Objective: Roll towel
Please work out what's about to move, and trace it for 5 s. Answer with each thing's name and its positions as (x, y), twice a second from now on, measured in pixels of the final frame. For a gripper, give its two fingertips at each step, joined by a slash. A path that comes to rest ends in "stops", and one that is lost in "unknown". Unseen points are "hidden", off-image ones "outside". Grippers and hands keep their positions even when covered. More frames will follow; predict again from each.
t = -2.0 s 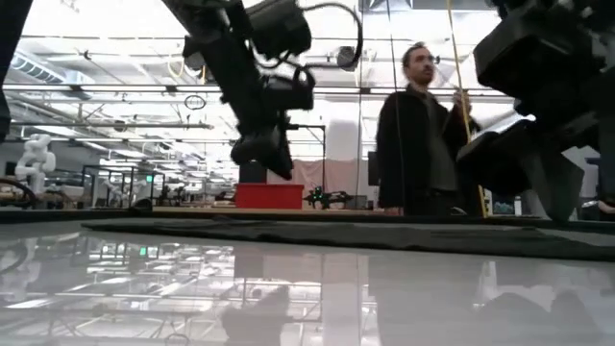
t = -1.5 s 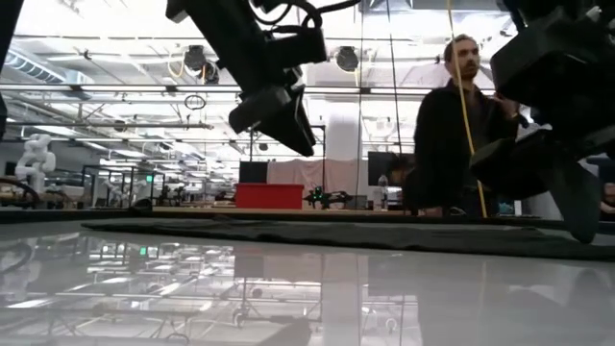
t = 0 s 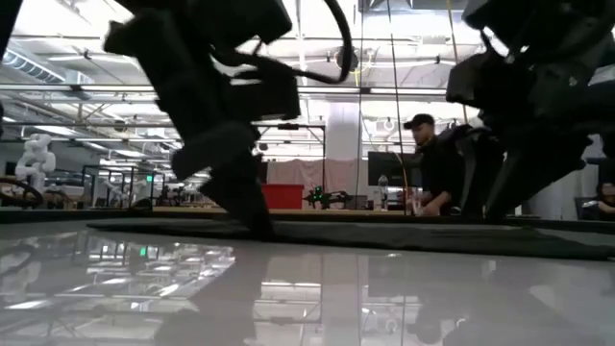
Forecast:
dark cloth towel: (354, 236) (346, 236) (338, 236) (336, 235) (328, 239) (302, 241) (296, 241) (295, 242) (294, 243) (292, 244) (294, 238)
robot's left gripper: (269, 227)/(270, 236) (274, 231)/(266, 245) (255, 200)/(244, 210) (288, 175)/(281, 179) (273, 217)/(263, 227) (269, 195)/(256, 206) (236, 139)/(207, 145) (192, 202)/(120, 225) (152, 217)/(52, 237) (145, 257)/(64, 288) (125, 288)/(122, 290)
robot's right gripper: (491, 213)/(470, 211) (531, 245)/(510, 248) (508, 173)/(482, 185) (428, 193)/(418, 193) (450, 240)/(437, 240) (447, 217)/(426, 220) (530, 211)/(474, 201) (511, 213)/(459, 203) (505, 214)/(455, 205) (480, 260)/(443, 249) (477, 257)/(474, 257)

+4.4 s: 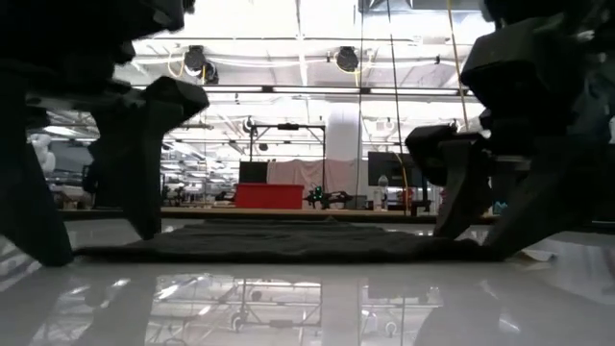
dark cloth towel: (293, 244) (288, 244) (319, 215) (337, 198) (341, 210) (352, 227) (371, 236) (385, 241) (390, 240) stops
robot's left gripper: (156, 234)/(73, 263) (117, 291)/(106, 297) (149, 210)/(148, 210) (105, 131)/(104, 131) (178, 153)/(178, 153) (174, 201)/(174, 201) (192, 213)/(190, 213) (192, 234)/(188, 235) (220, 200)/(196, 207) (242, 195)/(192, 208) (253, 251)/(220, 280)
robot's right gripper: (488, 252)/(446, 240) (473, 260)/(471, 260) (523, 172)/(523, 173) (579, 144)/(578, 145) (533, 160)/(533, 160) (519, 210)/(519, 210) (529, 230)/(529, 230) (539, 245)/(539, 245) stops

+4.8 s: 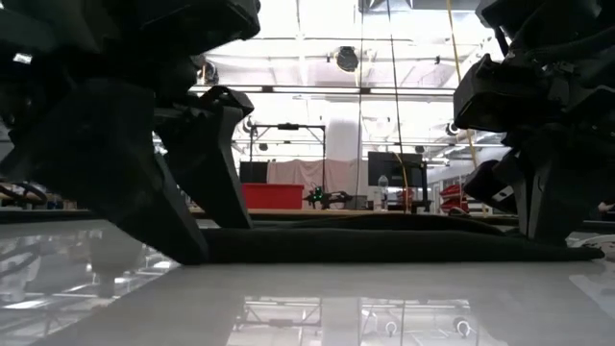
dark cloth towel: (392, 240) (397, 239) (402, 237) (403, 238) (405, 239) (407, 239) (401, 231) (389, 224) (388, 231) (384, 232) (375, 226)
robot's left gripper: (249, 229)/(207, 256) (251, 257)/(238, 270) (247, 264)/(246, 265) (238, 278)/(238, 278) (240, 280)/(239, 280) (240, 281)/(239, 281) (206, 255)/(205, 255) (154, 259)/(154, 258) (204, 241)/(204, 239) (197, 240)/(198, 233) (252, 141)/(256, 51)
robot's right gripper: (536, 247)/(535, 247) (535, 247)/(535, 247) (581, 213)/(528, 215) (611, 123)/(537, 132) (569, 229)/(509, 208) (568, 265)/(541, 254) outside (601, 160)/(601, 160) outside (583, 217)/(582, 218) (565, 213)/(565, 214)

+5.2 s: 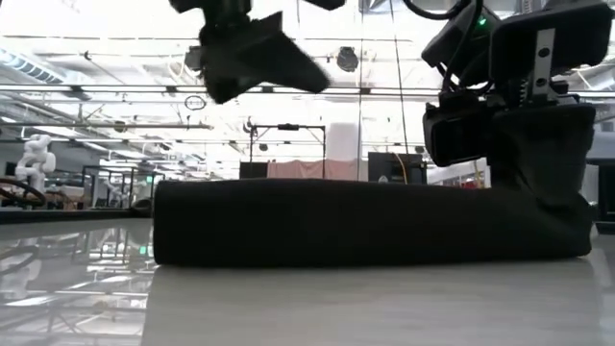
dark cloth towel: (370, 223) (360, 218) (384, 233) (388, 235) (384, 232) (382, 232) (377, 231) (373, 231) (375, 231) (367, 233) (357, 235)
robot's left gripper: (322, 85)/(333, 4) (339, 196)/(360, 159) (326, 244)/(342, 227) (323, 246)/(326, 241) (309, 254)/(310, 251) (313, 253)/(315, 249) (309, 255)/(311, 251) (308, 255)/(309, 251) (312, 254)/(315, 250) (312, 254)/(315, 250) (311, 192)/(310, 166)
robot's right gripper: (553, 206)/(553, 207) (517, 192)/(517, 193) (534, 208)/(534, 208) (541, 210)/(539, 216) (553, 115)/(509, 153) (565, 168)/(505, 176) (568, 256)/(507, 247) (535, 175)/(481, 175) (570, 176)/(503, 173) (572, 261)/(507, 244) (525, 269)/(514, 265)

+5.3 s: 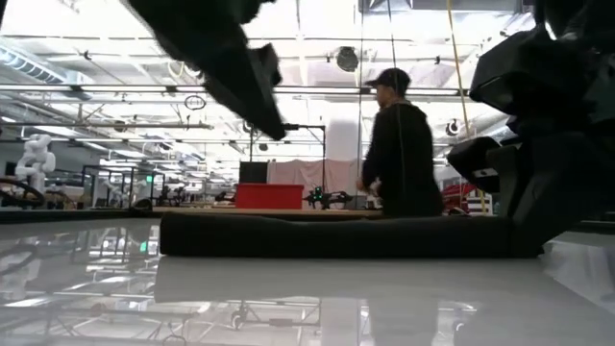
dark cloth towel: (351, 236) (351, 238) (370, 234) (384, 228) (382, 223) (388, 226) (396, 234) (405, 234) (405, 232) (399, 229) (386, 218)
robot's left gripper: (284, 133)/(265, 106) (239, 214)/(200, 227) (215, 256)/(205, 262) (172, 249)/(170, 248) (211, 234)/(210, 232) (190, 263)/(190, 262) (223, 259)/(223, 258) (239, 252)/(239, 251) (213, 249)/(213, 245) (198, 178)/(177, 131) (294, 91)/(276, 67)
robot's right gripper: (515, 269)/(513, 268) (522, 266)/(521, 266) (573, 248)/(572, 248) outside (560, 186)/(559, 190) (557, 112)/(517, 152) outside/(605, 166) outside/(572, 217) outside outside (576, 178)/(575, 179)

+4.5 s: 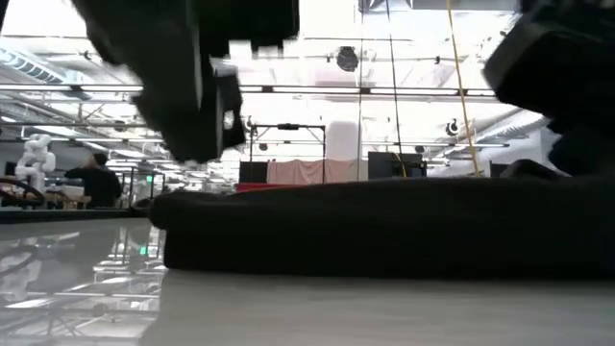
dark cloth towel: (399, 229) (385, 217) (380, 223) (388, 226) (397, 229) (405, 233) (412, 242) (416, 238) (420, 231) (426, 230) (429, 226)
robot's left gripper: (204, 163)/(181, 113) (294, 98)/(276, 75) (305, 175)/(285, 169) (288, 252)/(269, 263) (273, 271)/(269, 272) (300, 265)/(298, 266) (305, 264)/(302, 263) (292, 236)/(289, 231) (310, 163)/(309, 154) (317, 236)/(317, 224) (338, 222)/(337, 162)
robot's right gripper: outside (567, 182)/(567, 183) (536, 212)/(535, 213) (526, 207)/(525, 208) (569, 111)/(527, 166) outside/(569, 130) outside/(572, 239) outside outside outside outside

